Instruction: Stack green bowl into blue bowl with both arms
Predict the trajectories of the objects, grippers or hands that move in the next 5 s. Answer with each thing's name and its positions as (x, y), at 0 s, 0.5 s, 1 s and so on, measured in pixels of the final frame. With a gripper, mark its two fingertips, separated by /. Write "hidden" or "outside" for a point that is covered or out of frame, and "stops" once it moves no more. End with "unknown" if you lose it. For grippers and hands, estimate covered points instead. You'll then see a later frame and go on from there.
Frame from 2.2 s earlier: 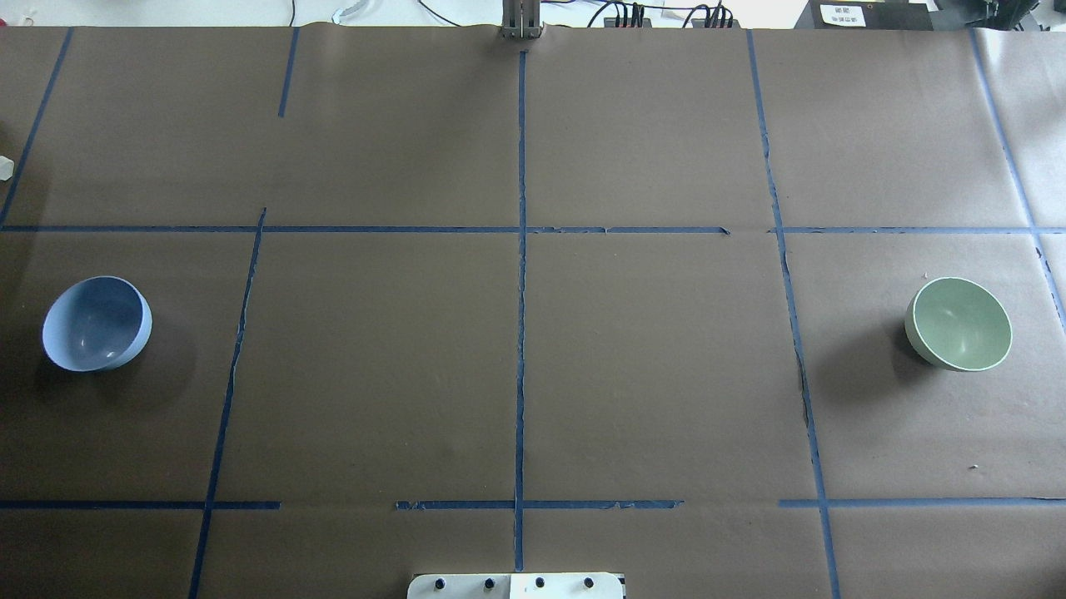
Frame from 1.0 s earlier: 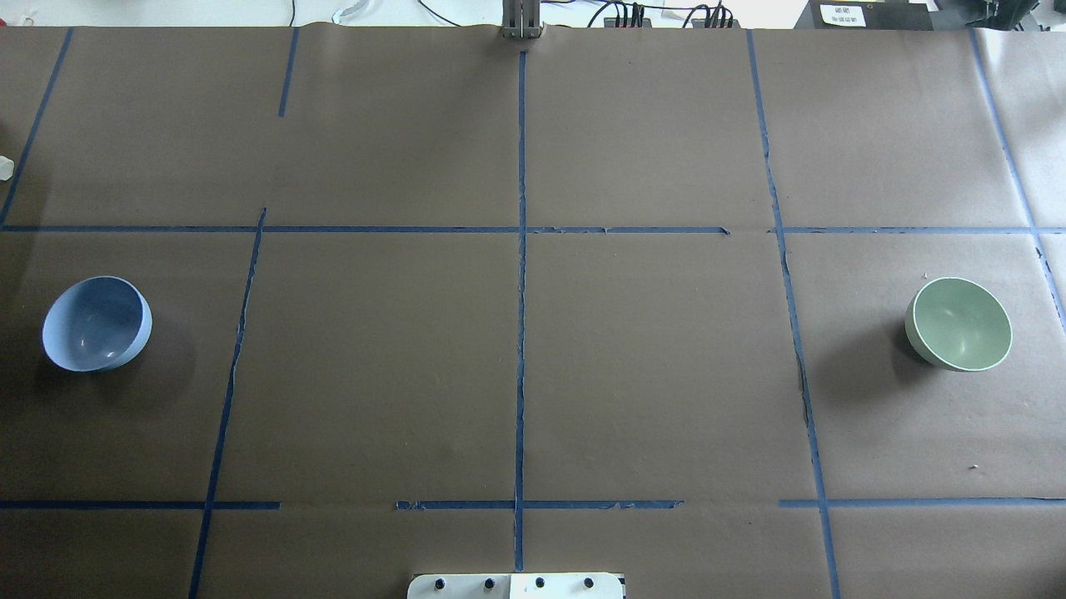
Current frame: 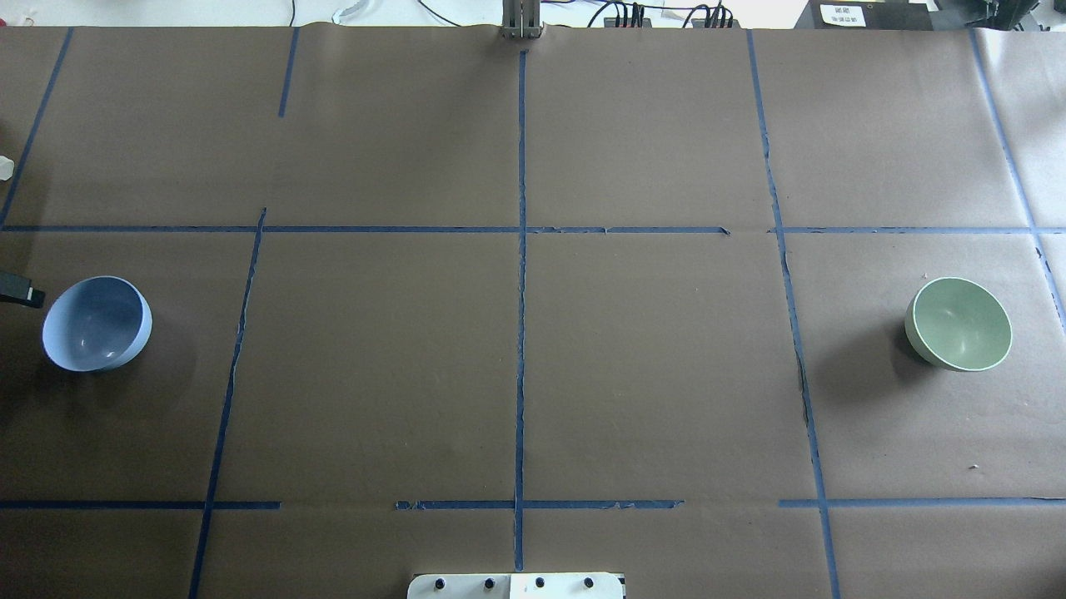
blue bowl: (97, 324) (97, 324) (111, 324) (252, 316) (393, 308) (495, 307) (517, 316) stops
robot's left gripper: outside/(43, 302) (33, 327)/(76, 326) (60, 327)/(66, 326) (121, 284)/(124, 284) (330, 264)/(333, 263) (455, 324)/(458, 324) (472, 329)/(476, 328) (431, 317)/(473, 310) (183, 231)/(252, 243) outside outside
robot's right gripper: outside outside outside outside outside outside outside outside (1061, 244)/outside (1021, 271)/outside (1010, 302)/outside

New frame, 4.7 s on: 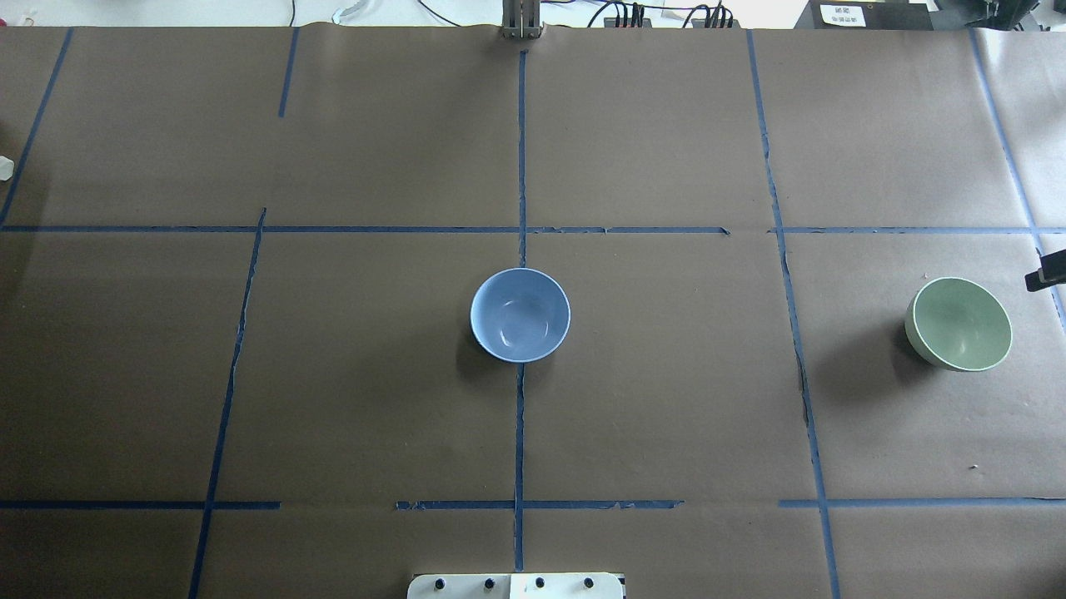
green bowl: (958, 324) (958, 324) (953, 322) (899, 293) (844, 263) (684, 235) (538, 276) (515, 305) (517, 308) stops
robot's right gripper: (1021, 285)/outside (998, 308)/(1059, 314) (963, 330)/(1016, 334) (964, 336)/(983, 338) (912, 296)/(915, 297) (714, 260)/(717, 261) (570, 306)/(573, 308) (554, 331)/(557, 332) (558, 332)/(566, 336) (563, 279)/(610, 303) (738, 179)/(805, 190)

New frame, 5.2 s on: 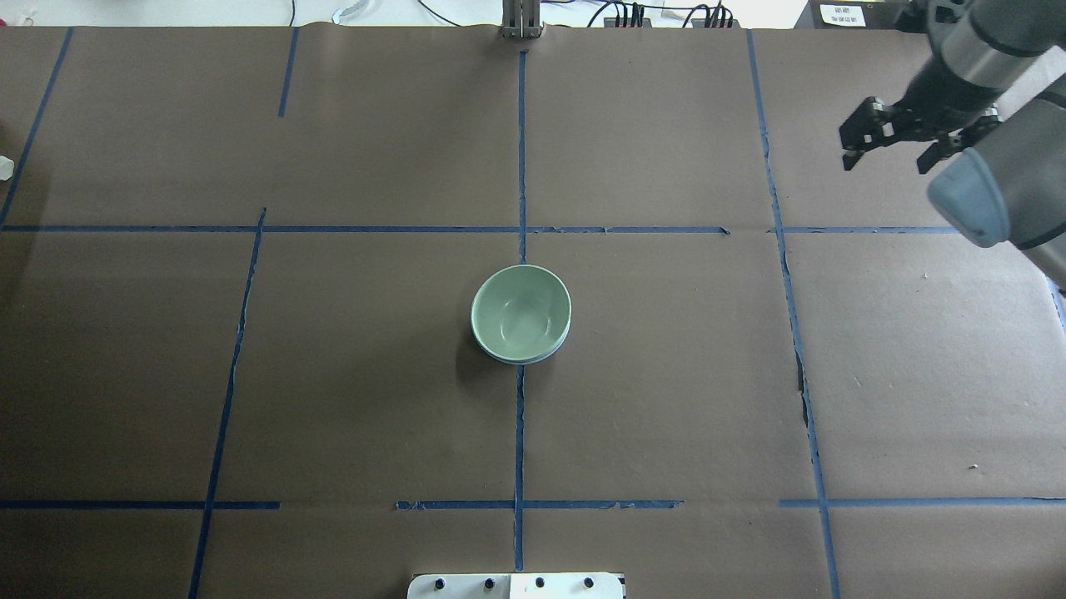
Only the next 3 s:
robot's right gripper: (846, 169)/(914, 171) outside outside stops

